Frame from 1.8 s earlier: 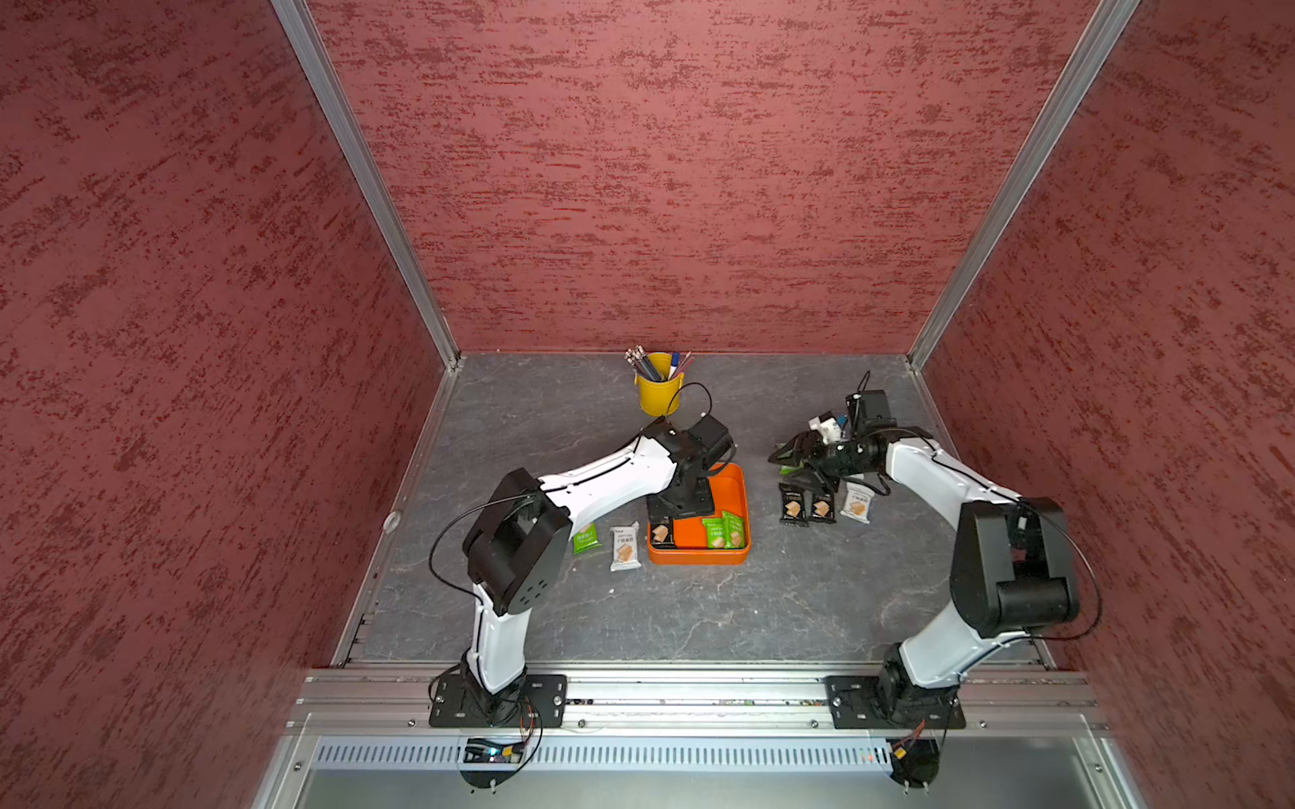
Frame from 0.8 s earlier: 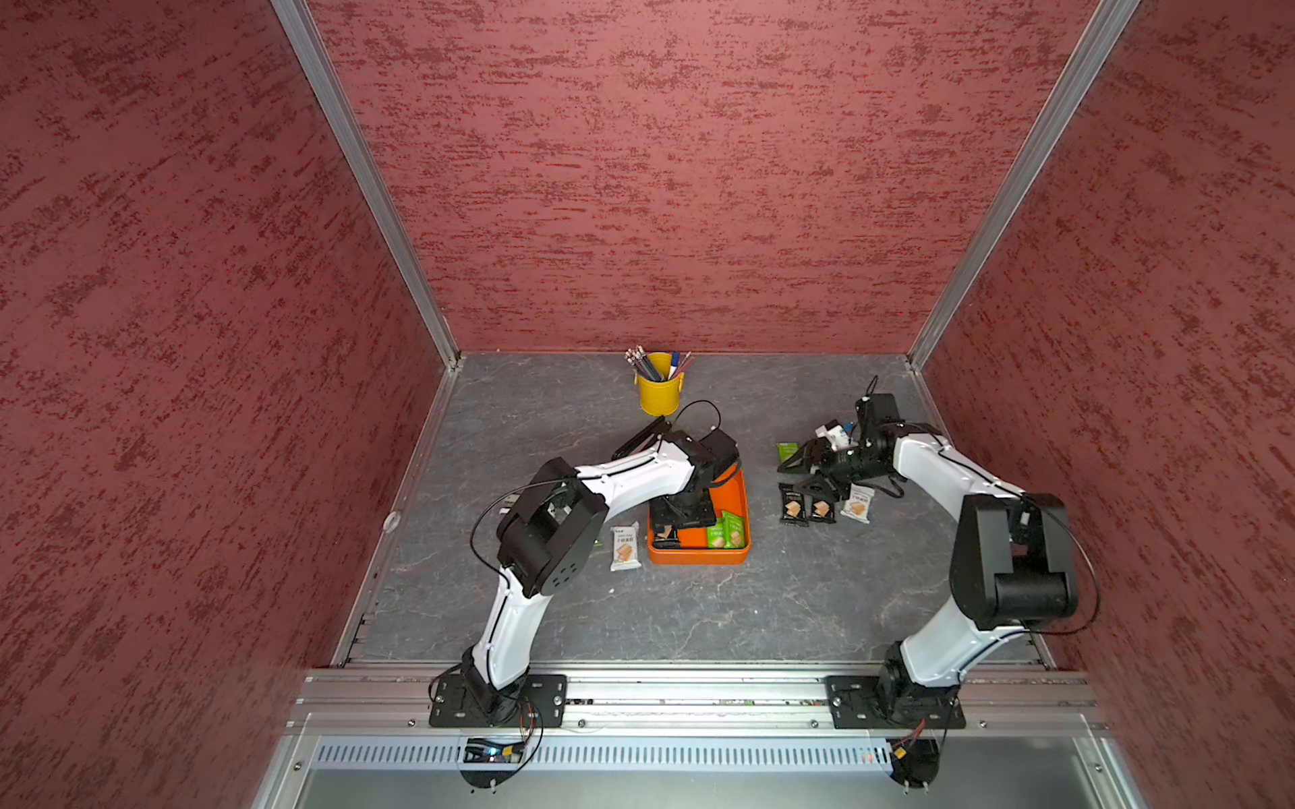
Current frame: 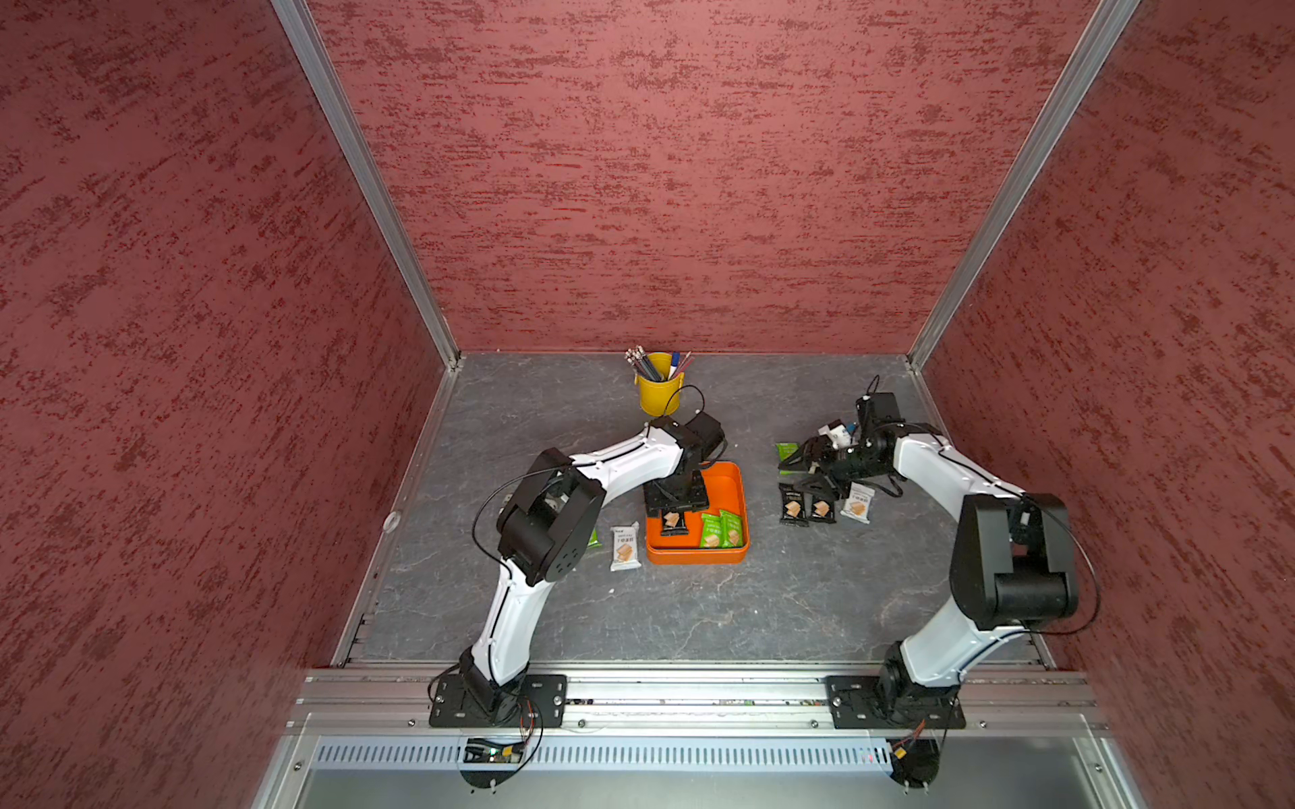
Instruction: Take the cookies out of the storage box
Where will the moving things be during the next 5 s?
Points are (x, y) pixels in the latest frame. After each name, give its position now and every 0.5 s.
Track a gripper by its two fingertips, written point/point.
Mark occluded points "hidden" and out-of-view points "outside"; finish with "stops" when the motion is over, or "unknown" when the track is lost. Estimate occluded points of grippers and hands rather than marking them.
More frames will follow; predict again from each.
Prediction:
black cookie packet: (674, 522) (680, 522) (675, 508) (648, 472) (592, 452) (558, 462) (554, 469) hidden hidden (552, 465) (552, 465)
robot's left gripper: (660, 515)/(693, 510) (670, 516)/(694, 513) (670, 511)/(689, 508) (648, 462)/(666, 456) (574, 445)/(592, 437) (546, 463)/(563, 455) (540, 470)/(566, 460) (576, 453)/(607, 445) (657, 487)/(686, 482) (700, 518)/(721, 514) (697, 537)/(719, 535)

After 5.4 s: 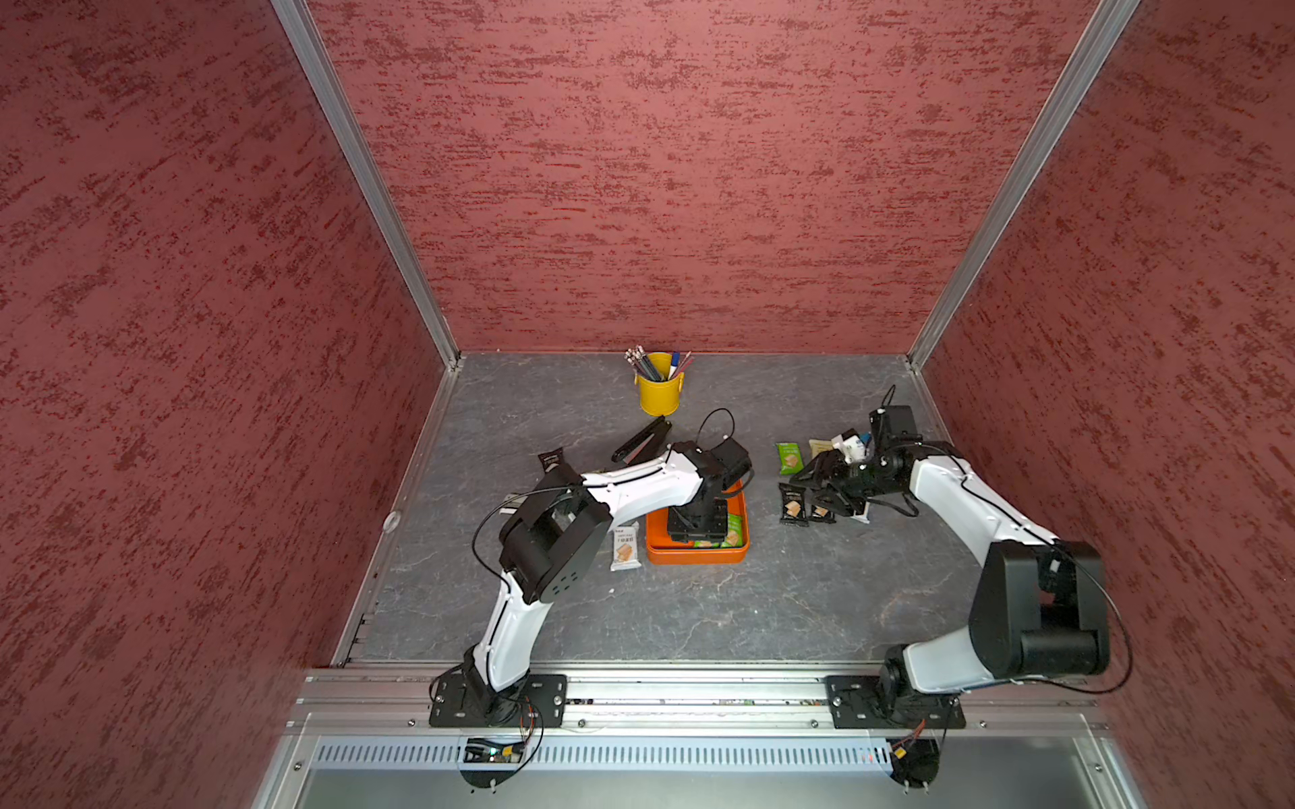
green cookie packet: (706, 532) (686, 532) (686, 532) (684, 532) (676, 529) (646, 517) (591, 537) (564, 556) stops
robot's left gripper: (688, 539)/(711, 540) (666, 532)/(696, 535) (676, 526)/(713, 531) (676, 531)/(706, 537) (672, 521)/(693, 523) (646, 499)/(668, 495) (577, 535)/(598, 526) (546, 560)/(566, 548) (539, 564)/(572, 545) (552, 490)/(586, 470) (560, 476)/(593, 457)
robot's right gripper: (791, 481)/(808, 499) (792, 482)/(809, 501) (794, 484)/(811, 503) (798, 489)/(817, 508) (799, 490)/(817, 509) (777, 477)/(794, 496) (751, 460)/(767, 478) (749, 460)/(765, 478) (738, 461)/(756, 477) (702, 494)/(728, 502) (702, 519)/(730, 522)

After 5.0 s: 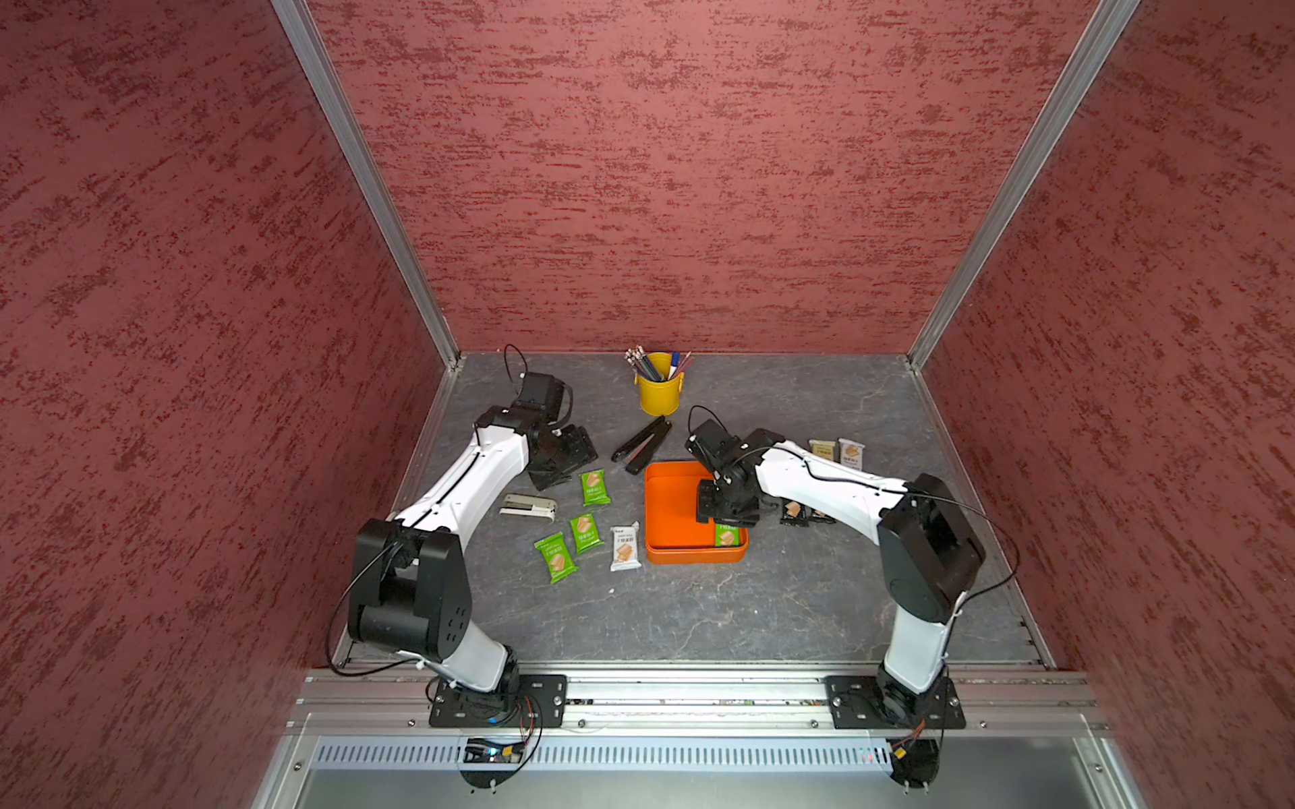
green cookie packet: (726, 530) (726, 530) (716, 530) (714, 530) (714, 530) (714, 530) (712, 525) (713, 479) (776, 474) (760, 487) (756, 487)
robot's left gripper: (560, 476)/(592, 457) (553, 476)/(586, 456) (551, 479)/(583, 458) (549, 486)/(581, 464) (547, 487)/(579, 464) (547, 487)/(579, 464) (547, 488)/(579, 465) (558, 488)/(590, 466) (579, 491)/(614, 471) (560, 503)/(597, 481) (543, 510)/(583, 488)
robot's right gripper: (703, 519)/(731, 523) (702, 523)/(730, 526) (685, 511)/(713, 514) (691, 517)/(722, 515) (696, 525)/(728, 521) (699, 527)/(728, 523) (698, 518)/(718, 516) (703, 462)/(724, 462) (766, 464)/(786, 465) (748, 484)/(767, 484) (741, 481)/(770, 481)

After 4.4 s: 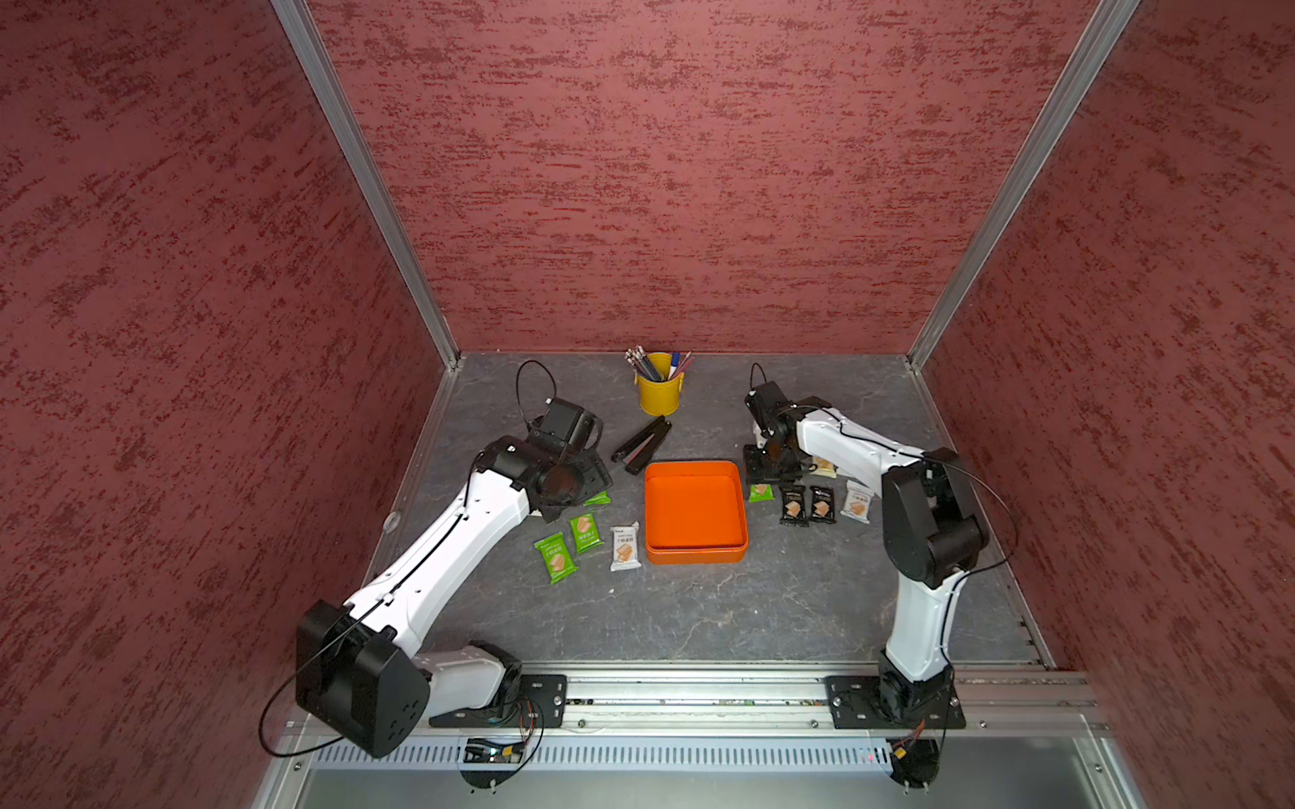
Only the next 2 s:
robot's left gripper: (565, 500)/(601, 479) (546, 511)/(584, 488) (505, 491)/(547, 471) (496, 458)/(540, 448) (507, 461)/(552, 457)
robot's right gripper: (751, 481)/(770, 481) (739, 484)/(767, 485) (785, 456)/(819, 457) (827, 447)/(862, 450) (825, 456)/(873, 459)

